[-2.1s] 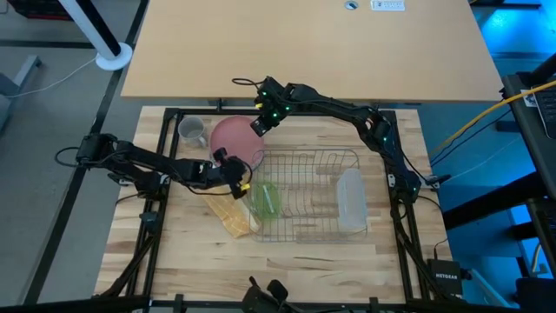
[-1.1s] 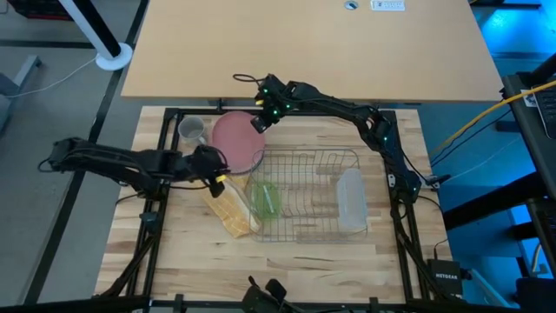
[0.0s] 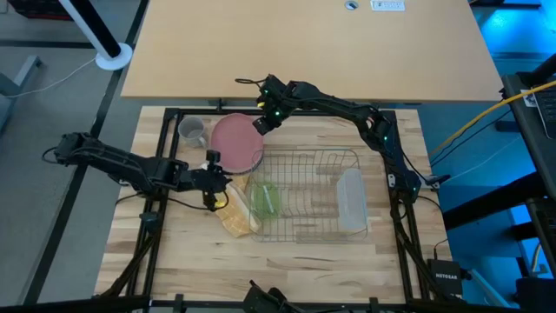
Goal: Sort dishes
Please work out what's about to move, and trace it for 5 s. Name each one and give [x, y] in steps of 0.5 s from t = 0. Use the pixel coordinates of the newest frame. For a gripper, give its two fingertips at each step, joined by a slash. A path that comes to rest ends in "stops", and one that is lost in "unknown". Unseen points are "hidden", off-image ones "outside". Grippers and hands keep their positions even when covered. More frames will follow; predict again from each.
pink plate: [236, 143] [236, 143] [236, 143] [235, 143] [231, 143] [228, 143] [223, 146] [225, 143] [232, 156] [252, 177] [263, 190]
robot's left gripper: [233, 174]/[232, 179] [238, 166]/[238, 175] [229, 161]/[228, 169] [229, 162]/[228, 165] [229, 165]/[229, 165] [229, 166]/[229, 166] [230, 170]/[230, 170] [230, 159]/[230, 159] [227, 167]/[227, 167] [239, 193]/[239, 193] [258, 197]/[258, 197]
robot's right gripper: [259, 132]/[259, 132] [260, 133]/[260, 133] [260, 133]/[260, 133] [259, 135]/[259, 135] [250, 128]/[251, 128] [243, 126]/[246, 123] [238, 101]/[241, 98] [244, 99]/[244, 98] [260, 78]/[257, 76] [270, 72]/[266, 71] [279, 68]/[274, 67]

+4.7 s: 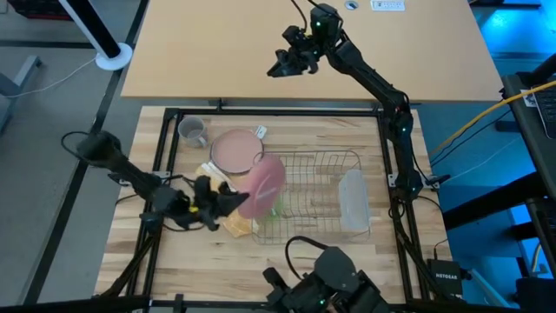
pink plate: [261, 186] [264, 192] [267, 197] [268, 198] [267, 198] [268, 197] [268, 196] [268, 193] [269, 190] [269, 188] [270, 186]
robot's left gripper: [249, 195]/[249, 195] [259, 194]/[259, 194] [259, 191]/[259, 191] [260, 193]/[260, 193] [260, 193]/[261, 193] [259, 190]/[261, 192] [261, 189]/[264, 192] [260, 196]/[263, 201] [263, 187]/[267, 191] [268, 192]/[271, 197] [267, 196]/[270, 201]
robot's right gripper: [274, 74]/[269, 73] [279, 68]/[275, 67] [279, 69]/[275, 68] [280, 74]/[275, 73] [279, 73]/[275, 73] [278, 74]/[275, 74] [280, 78]/[276, 78] [280, 79]/[276, 78] [275, 91]/[271, 91] stops

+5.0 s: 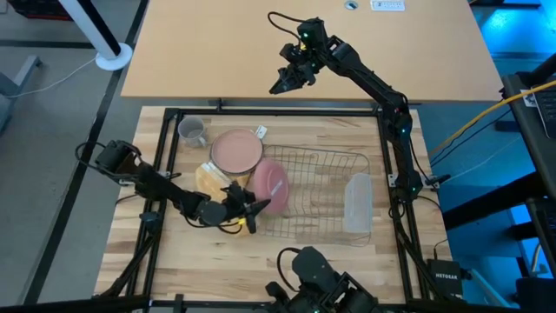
pink plate: [270, 186] [270, 189] [267, 188] [264, 187] [264, 187] [264, 187] [264, 187] [265, 188] [262, 190] stops
wire dish rack: [314, 195] [314, 195] [310, 193] [308, 192] [308, 192] [308, 192] [308, 192] [310, 194] [307, 197] [304, 200] [304, 201]
clear plastic container: [358, 203] [358, 203] [353, 203] [349, 203] [349, 203] [349, 203] [349, 203] [351, 208] [347, 217] [341, 227] [340, 229]
robot's left gripper: [267, 196]/[270, 201] [265, 199]/[267, 204] [258, 194]/[261, 200] [260, 194]/[263, 199] [261, 196]/[263, 202] [261, 197]/[263, 202] [261, 197]/[263, 203] [260, 198]/[261, 204] [258, 196]/[260, 207] [246, 189]/[249, 201] [247, 184]/[251, 195]
robot's right gripper: [274, 92]/[271, 92] [274, 92]/[271, 92] [274, 92]/[271, 92] [271, 93]/[268, 92] [266, 115]/[264, 110] [249, 138]/[247, 131] [245, 163]/[243, 156] [252, 167]/[250, 160] [252, 168]/[251, 160] [255, 168]/[253, 161] [256, 158]/[255, 151]

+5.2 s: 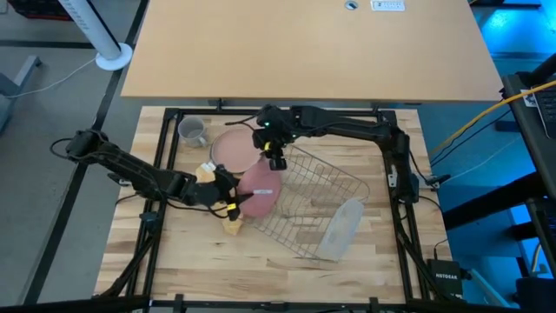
pink plate: [259, 189] [262, 186] [264, 186] [264, 186] [267, 184] [268, 182] [267, 180] [266, 179] [263, 174] stops
wire dish rack: [304, 201] [305, 201] [307, 202] [307, 202] [309, 200] [310, 192] [310, 189] [309, 189] [307, 187] stops
clear plastic container: [341, 230] [341, 230] [343, 230] [343, 230] [347, 228] [350, 214] [350, 209] [350, 208] [346, 207] [342, 207] [342, 207]
robot's left gripper: [249, 183]/[253, 193] [252, 179]/[256, 190] [252, 181]/[257, 191] [252, 181]/[257, 191] [252, 181]/[257, 191] [257, 181]/[262, 191] [259, 171]/[264, 179] [259, 175]/[263, 184] [254, 172]/[257, 183] [247, 165]/[251, 175] [256, 159]/[260, 169]
robot's right gripper: [262, 154]/[260, 146] [287, 174]/[286, 166] [311, 194]/[310, 186] [336, 185]/[336, 177] [345, 178]/[347, 170] [341, 168]/[343, 161] [335, 164]/[337, 157] [336, 165]/[337, 157] [336, 165]/[337, 158] [333, 164]/[335, 157] [316, 160]/[318, 152]

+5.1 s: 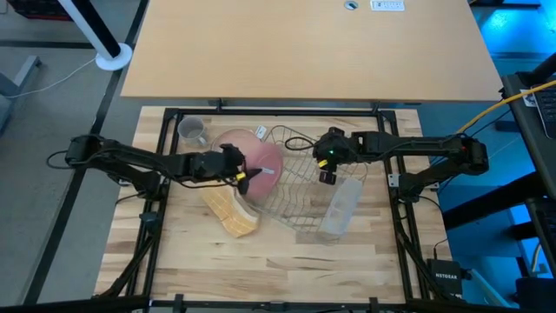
clear plastic container: [341, 207] [341, 207] [341, 207] [344, 208] [345, 211] [346, 214] stops
robot's left gripper: [257, 162]/[262, 171] [261, 164]/[266, 174] [262, 164]/[266, 173] [262, 164]/[266, 173] [261, 165]/[265, 174] [263, 163]/[266, 173] [262, 163]/[265, 174] [261, 166]/[265, 177] [260, 167]/[264, 177] [260, 158]/[266, 170] [256, 150]/[266, 169]
robot's right gripper: [316, 160]/[318, 153] [288, 151]/[289, 143] [260, 142]/[263, 133] [248, 148]/[250, 140] [256, 153]/[257, 145] [249, 159]/[249, 151] [250, 161]/[250, 153] [250, 160]/[250, 152] stops

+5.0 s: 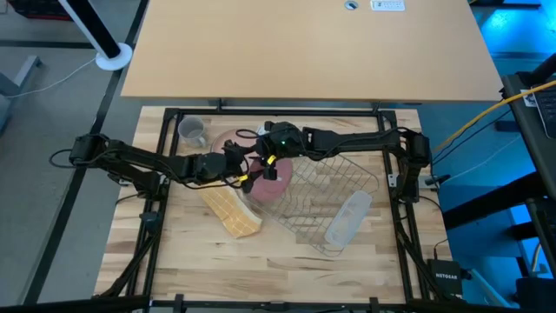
pink plate: [268, 176] [268, 176] [268, 176] [268, 176] [268, 176] [269, 174] [271, 172] [273, 170] [279, 171] stops
robot's left gripper: [256, 150]/[266, 169] [249, 140]/[260, 160] [248, 143]/[259, 162] [247, 148]/[257, 165] [241, 162]/[247, 176] [245, 167]/[249, 175] [254, 162]/[258, 169] [256, 152]/[260, 159] [260, 160]/[263, 166] [252, 155]/[255, 162] [232, 163]/[234, 171]
robot's right gripper: [250, 157]/[250, 148] [249, 156]/[250, 148] [249, 158]/[250, 150] [258, 150]/[260, 142] [300, 149]/[302, 141] [313, 149]/[314, 140] stops

